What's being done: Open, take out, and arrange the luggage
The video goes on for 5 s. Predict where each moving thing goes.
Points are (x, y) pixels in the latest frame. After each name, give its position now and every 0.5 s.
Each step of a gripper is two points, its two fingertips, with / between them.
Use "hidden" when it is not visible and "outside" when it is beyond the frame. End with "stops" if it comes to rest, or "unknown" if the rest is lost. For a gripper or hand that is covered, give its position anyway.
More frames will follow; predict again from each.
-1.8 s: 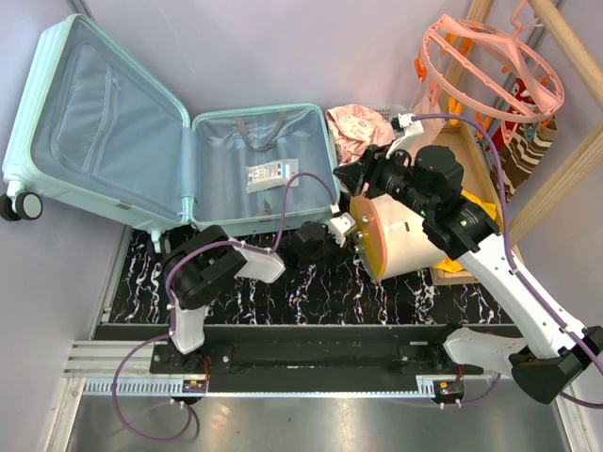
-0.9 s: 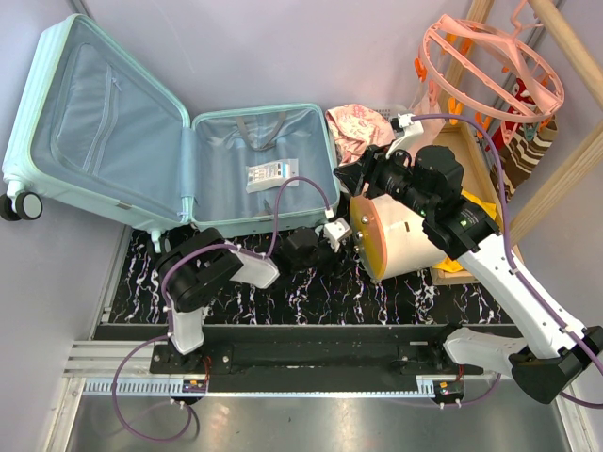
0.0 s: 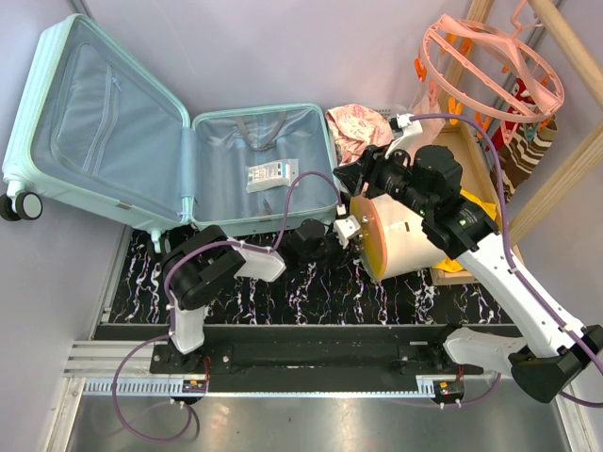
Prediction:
grey-green drawer: (369, 250) (369, 250) (363, 251) (358, 254) (353, 258) stops
robot's left gripper: (356, 245)/(360, 252) (356, 247)/(359, 252) (346, 251)/(350, 256) (343, 260)/(347, 265) (337, 265)/(341, 270) (334, 269)/(338, 273) (320, 261)/(337, 282) (246, 207)/(279, 217) (239, 162)/(267, 164) (269, 165)/(290, 168) (279, 172)/(279, 172)

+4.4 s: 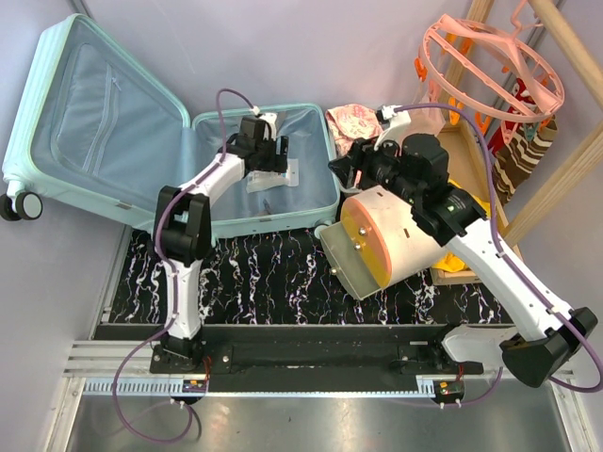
white plastic packet: (272, 175) (271, 173) (295, 200) (319, 228) (337, 240) (339, 248) (337, 252) (333, 252) (329, 252) stops
robot's left gripper: (263, 164)/(286, 166) (279, 170)/(281, 170) (294, 163)/(295, 163) (317, 220)/(317, 221) (333, 239)/(333, 240) (337, 245)/(340, 250) (338, 236)/(351, 256) (327, 213)/(350, 244) (222, 213)/(256, 221) (213, 224)/(246, 226) (214, 226)/(246, 228)
robot's right gripper: (330, 164)/(348, 158) (328, 165)/(346, 160) (329, 165)/(348, 159) (341, 165)/(359, 159) (346, 171)/(363, 165) (349, 172)/(367, 166) (349, 172)/(367, 166) (352, 172)/(370, 166) (309, 211)/(324, 201) (307, 247)/(322, 233) (314, 247)/(326, 235)

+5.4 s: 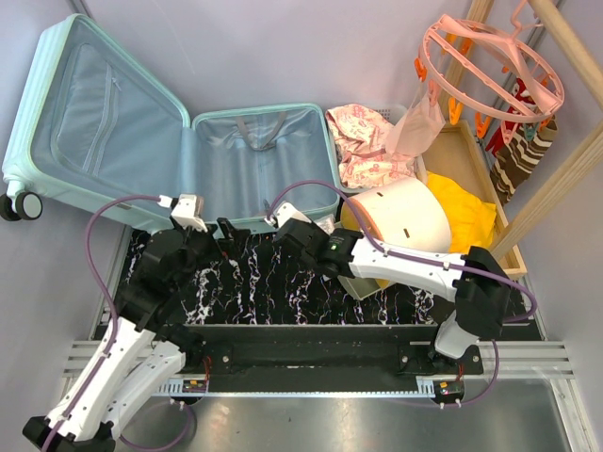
white plastic packet: (330, 247) (331, 247) (333, 250) (343, 257) (353, 268) (353, 268) (353, 268) hidden hidden hidden hidden
grey-green drawer: (352, 261) (352, 261) (352, 261) (352, 261) (352, 261) (352, 261) (352, 261) (354, 260) (361, 258) (367, 255) (370, 253)
robot's left gripper: (218, 226)/(249, 230) (249, 249)/(273, 253) (285, 265)/(305, 273) (310, 272)/(327, 280) (313, 266)/(330, 274) (304, 263)/(323, 270) (225, 242)/(252, 240) (229, 241)/(257, 240) (224, 240)/(253, 240) stops
robot's right gripper: (319, 241)/(320, 240) (322, 237)/(322, 237) (328, 238)/(328, 238) (336, 242)/(336, 242) (334, 248)/(344, 242) (321, 256)/(329, 252) (305, 269)/(315, 264) (308, 271)/(318, 265) (327, 259)/(338, 254) (337, 258)/(347, 253) (346, 255)/(358, 247)

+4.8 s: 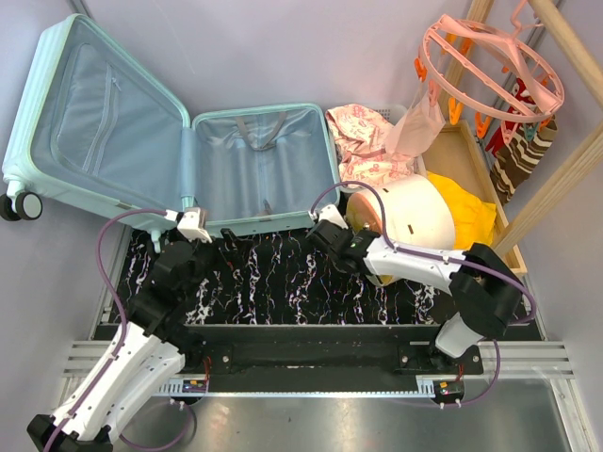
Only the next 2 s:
robot's left gripper: (223, 240)/(252, 241) (223, 240)/(252, 241) (222, 240)/(252, 241) (226, 222)/(256, 222) (182, 186)/(214, 181)
robot's right gripper: (344, 255)/(356, 249) (346, 256)/(359, 247) (342, 260)/(358, 248) (299, 259)/(318, 244) (354, 161)/(379, 156)

